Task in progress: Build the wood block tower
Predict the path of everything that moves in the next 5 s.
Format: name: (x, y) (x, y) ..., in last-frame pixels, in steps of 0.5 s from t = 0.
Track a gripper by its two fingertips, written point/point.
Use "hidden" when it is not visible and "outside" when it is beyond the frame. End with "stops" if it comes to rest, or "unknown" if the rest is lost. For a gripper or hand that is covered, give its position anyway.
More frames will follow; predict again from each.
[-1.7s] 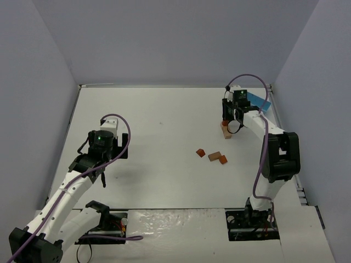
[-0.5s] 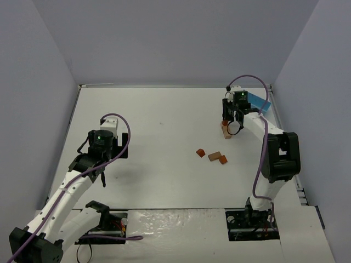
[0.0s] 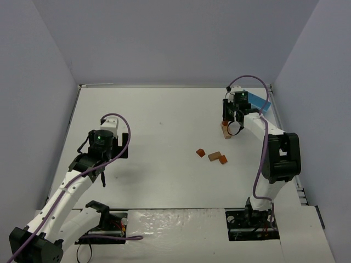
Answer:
robot's right gripper: (224, 116)/(227, 115) (223, 114)/(230, 114) (220, 116)/(229, 116) (198, 145)/(207, 144) (205, 152)/(215, 151) (223, 155)/(232, 157) (216, 155)/(226, 156) (204, 155)/(217, 154) (208, 154)/(220, 154) (210, 154)/(221, 157) (211, 151)/(214, 152)

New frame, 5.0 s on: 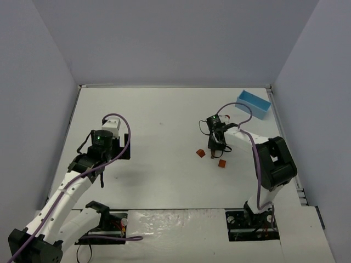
brown rectangular wood block: (213, 153) (214, 145) (208, 145) (208, 146) (209, 146) (209, 146) hidden hidden (228, 113) stops
robot's right gripper: (212, 149)/(213, 149) (211, 140)/(213, 140) (202, 141)/(207, 140) (203, 143)/(211, 142) (205, 148)/(213, 147) (206, 146)/(209, 146) (211, 117)/(215, 117) (226, 107)/(230, 106) (224, 113)/(227, 112) stops

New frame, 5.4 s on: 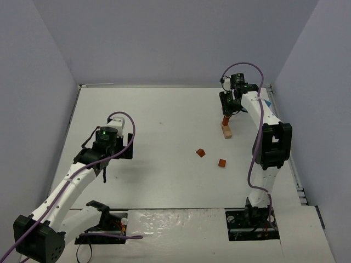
robot's right gripper: (224, 113)/(227, 112) (223, 114)/(227, 113) (224, 115)/(227, 115) (224, 115)/(228, 115) (222, 116)/(229, 114) (228, 111)/(241, 111) (216, 159)/(225, 160) (211, 161)/(219, 163) (214, 164)/(221, 166) (215, 163)/(222, 164) (216, 159)/(222, 161)

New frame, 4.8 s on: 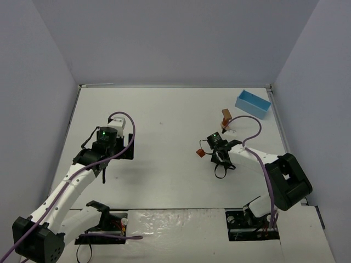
small red-brown wood block: hidden hidden (177, 145) (169, 138) (168, 139) hidden hidden hidden hidden (145, 162) (146, 161)
robot's left gripper: (112, 148)/(131, 150) (113, 148)/(132, 150) (137, 140)/(149, 141) (156, 138)/(166, 135) (164, 139)/(171, 136) (168, 138)/(173, 135) (169, 140)/(171, 139) (148, 142)/(150, 142) (136, 158)/(138, 158) (143, 159)/(149, 161) (147, 155)/(158, 157)
robot's right gripper: (217, 161)/(223, 163) (208, 155)/(214, 156) (177, 149)/(181, 146) (166, 144)/(170, 139) (166, 144)/(169, 139) (166, 144)/(169, 139) (166, 144)/(169, 139) (175, 150)/(188, 138) (192, 148)/(210, 140) (198, 149)/(218, 142) (201, 149)/(220, 142)

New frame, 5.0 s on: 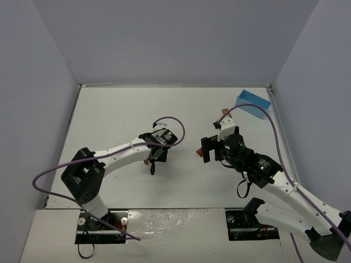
small red-brown wood block: (146, 161) (146, 161) (146, 161) (146, 161) (144, 159) (140, 158) (143, 156) (150, 158) (153, 157) (154, 157) (164, 153)
robot's left gripper: (147, 155)/(158, 157) (140, 155)/(149, 154) (145, 160)/(151, 159) (144, 160)/(148, 160) (143, 157)/(145, 157) (140, 155)/(142, 156) (145, 157)/(148, 158) (150, 157)/(155, 159) (151, 153)/(161, 154) (148, 158)/(158, 157) (162, 154)/(166, 153)

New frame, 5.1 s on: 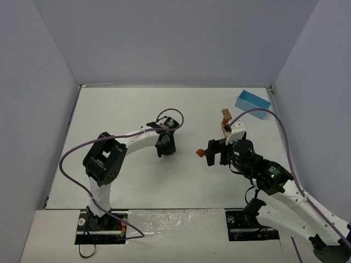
small red-brown wood block: (169, 152) (175, 152) (175, 152) hidden hidden hidden hidden hidden hidden hidden (229, 113)
robot's left gripper: (169, 153)/(173, 152) (171, 153)/(182, 151) (133, 124)/(152, 120) (101, 147)/(122, 144) (101, 150)/(122, 147) (102, 150)/(123, 147) (103, 150)/(124, 148) (104, 150)/(124, 148) (104, 149)/(124, 147) stops
robot's right gripper: (204, 151)/(223, 146) (204, 149)/(224, 145) (183, 144)/(201, 139) (170, 152)/(185, 148) (168, 153)/(180, 150) (169, 154)/(178, 152) (171, 154)/(175, 153) (173, 150)/(176, 149) (223, 96)/(228, 95) (228, 112)/(232, 111) (227, 112)/(231, 111)

